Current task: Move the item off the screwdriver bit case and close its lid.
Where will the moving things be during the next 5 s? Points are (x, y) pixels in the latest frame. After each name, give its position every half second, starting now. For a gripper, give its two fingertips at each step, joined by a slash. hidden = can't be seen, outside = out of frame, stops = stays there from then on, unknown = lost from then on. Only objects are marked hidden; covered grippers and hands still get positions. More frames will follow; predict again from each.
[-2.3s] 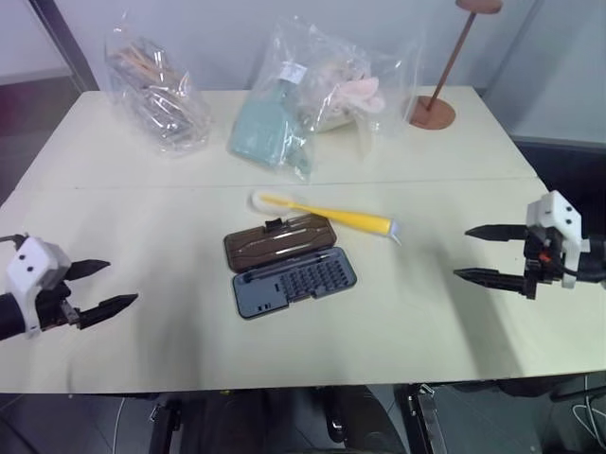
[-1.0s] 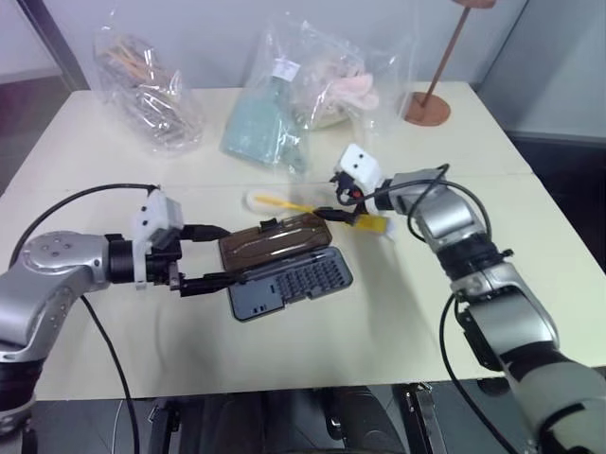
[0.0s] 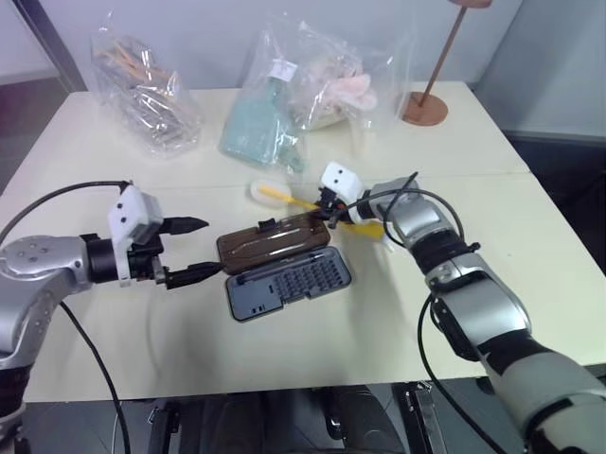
yellow long-handled brush: (322, 210) (464, 242) (500, 268) (506, 282) (510, 286) stops
screwdriver bit case with brown lid: (289, 266) (289, 266) (289, 266) (289, 266) (289, 266) (292, 277) (295, 290) (291, 290) (289, 290) (288, 289) (286, 286)
left gripper: (209, 223)/(225, 265) (244, 235)/(255, 283) (246, 228)/(256, 274) (233, 213)/(246, 249) (240, 215)/(249, 235) (257, 234)/(258, 242) (263, 255)/(261, 260) (254, 296)/(251, 309) (252, 327)/(250, 338) (256, 329)/(254, 333) (259, 324)/(257, 328)
right gripper: (314, 201)/(312, 212) (448, 231)/(443, 239) (481, 222)/(462, 245) (424, 226)/(412, 267) (387, 233)/(381, 282) (393, 237)/(386, 285) (390, 239)/(384, 286) (350, 226)/(345, 267) (322, 221)/(316, 255) (319, 233)/(316, 249) (316, 233)/(316, 238)

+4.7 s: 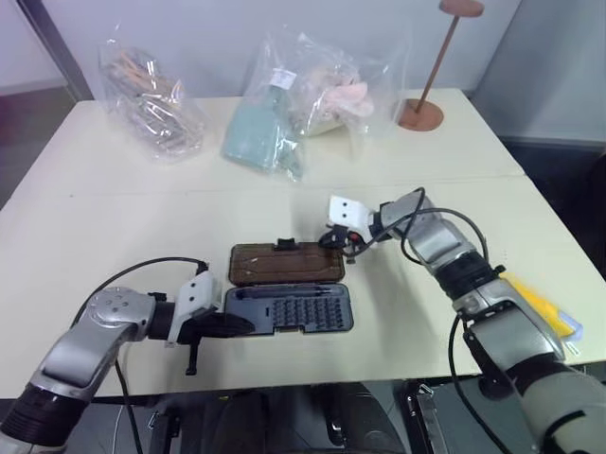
left gripper: (256, 326)/(254, 330) (260, 323)/(259, 326) (256, 274)/(256, 279) (221, 218)/(220, 221) (227, 218)/(226, 221) (247, 276)/(248, 289) (244, 301)/(245, 332) (246, 320)/(244, 324) (246, 322)/(245, 325) (243, 312)/(241, 316) (241, 295)/(240, 299)
right gripper: (319, 240)/(318, 245) (314, 228)/(315, 233) (319, 232)/(319, 236) (318, 233)/(319, 238) (329, 230)/(329, 234) (327, 228)/(326, 235) (315, 227)/(310, 247) (314, 232)/(309, 249) (313, 241)/(312, 245) stops

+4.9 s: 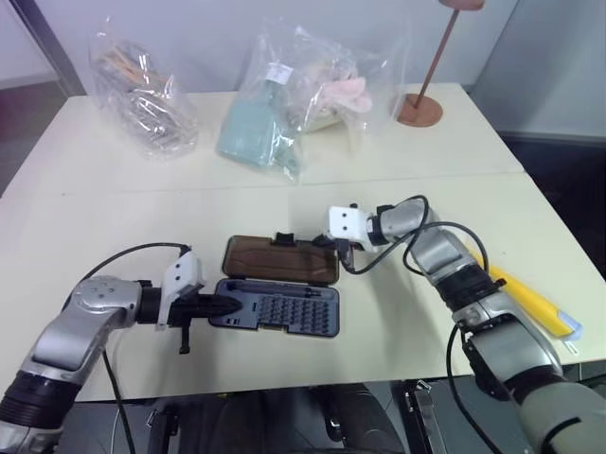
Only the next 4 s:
screwdriver bit case with brown lid: (277, 285) (280, 285) (282, 286) (285, 286) (290, 290) (289, 296) (291, 311) (287, 314) (294, 311)
left gripper: (243, 304)/(242, 307) (231, 263)/(230, 267) (219, 222)/(218, 226) (223, 211)/(222, 215) (247, 228)/(246, 233) (262, 236)/(261, 239) (261, 244)/(260, 248) (295, 287)/(293, 290) (298, 284)/(295, 288)
right gripper: (312, 240)/(312, 244) (315, 238)/(314, 242) (317, 236)/(317, 240) (325, 236)/(325, 243) (361, 249)/(362, 273) (384, 298)/(389, 332) (355, 320)/(354, 345) (281, 343)/(280, 349) (292, 339)/(291, 344)

